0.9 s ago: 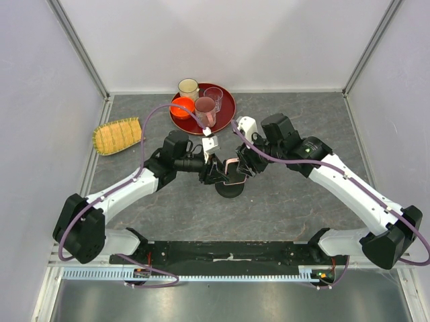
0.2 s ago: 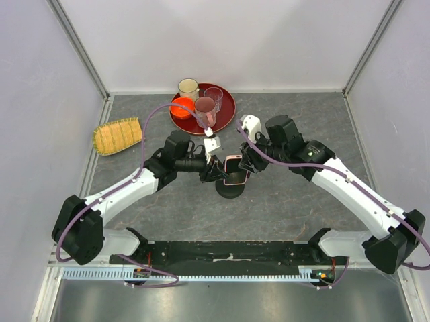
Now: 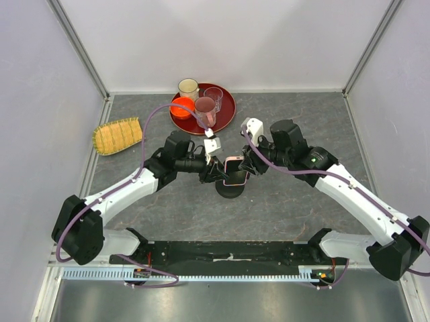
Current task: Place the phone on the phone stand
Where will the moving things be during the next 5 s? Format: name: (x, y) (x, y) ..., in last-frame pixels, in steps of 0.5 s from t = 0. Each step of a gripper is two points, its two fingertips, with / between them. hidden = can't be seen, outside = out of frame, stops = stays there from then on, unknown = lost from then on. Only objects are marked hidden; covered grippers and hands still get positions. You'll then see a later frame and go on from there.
phone in pink case: (235, 171) (234, 171) (234, 172) (234, 171) (236, 172) (236, 172) (235, 173) (236, 173) (236, 172) (231, 170) (191, 162)
black phone stand: (231, 183) (232, 183) (232, 183) (232, 183) (232, 183) (232, 183) (232, 183) (232, 183) (232, 183) (227, 184) (187, 181)
robot's left gripper: (227, 172)/(228, 176) (224, 170)/(227, 177) (224, 171)/(226, 177) (220, 165)/(226, 183) (187, 151)/(201, 173) (196, 148)/(209, 167) (237, 136)/(239, 154) (241, 148)/(239, 163) (241, 160)/(240, 170) (236, 163)/(236, 164) (189, 151)/(190, 152)
robot's right gripper: (239, 166)/(243, 161) (240, 166)/(240, 166) (238, 170)/(242, 163) (237, 174)/(251, 155) (274, 148)/(299, 136) (265, 163)/(287, 150) (263, 177)/(282, 161) (265, 179)/(285, 162) (265, 179)/(284, 162) (266, 178)/(286, 162) (263, 172)/(284, 158)

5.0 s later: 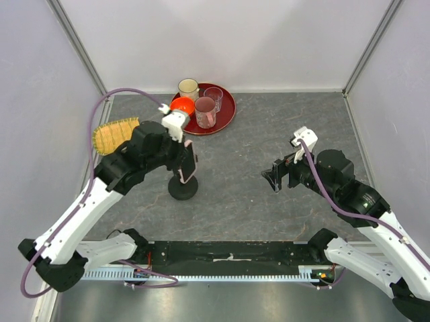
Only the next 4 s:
phone in pink case: (187, 162) (122, 171) (106, 176) hidden hidden hidden (95, 181) (91, 180) (87, 178)
black phone stand: (183, 181) (125, 193) (109, 199) (108, 199) (109, 206) stops
robot's left gripper: (186, 151)/(186, 151) (115, 154)/(115, 154) (92, 158)/(92, 158) (84, 166)/(85, 165) (78, 181)/(79, 180) (78, 180)/(78, 179) (76, 190)/(79, 165) (56, 169)/(65, 143) (105, 101)/(125, 94)
robot's right gripper: (263, 172)/(283, 158) (255, 174)/(274, 159) (252, 178)/(268, 162) (250, 179)/(267, 163) (245, 189)/(259, 171) (245, 189)/(259, 171) (246, 189)/(260, 171) (247, 182)/(263, 165) (287, 150)/(315, 142)

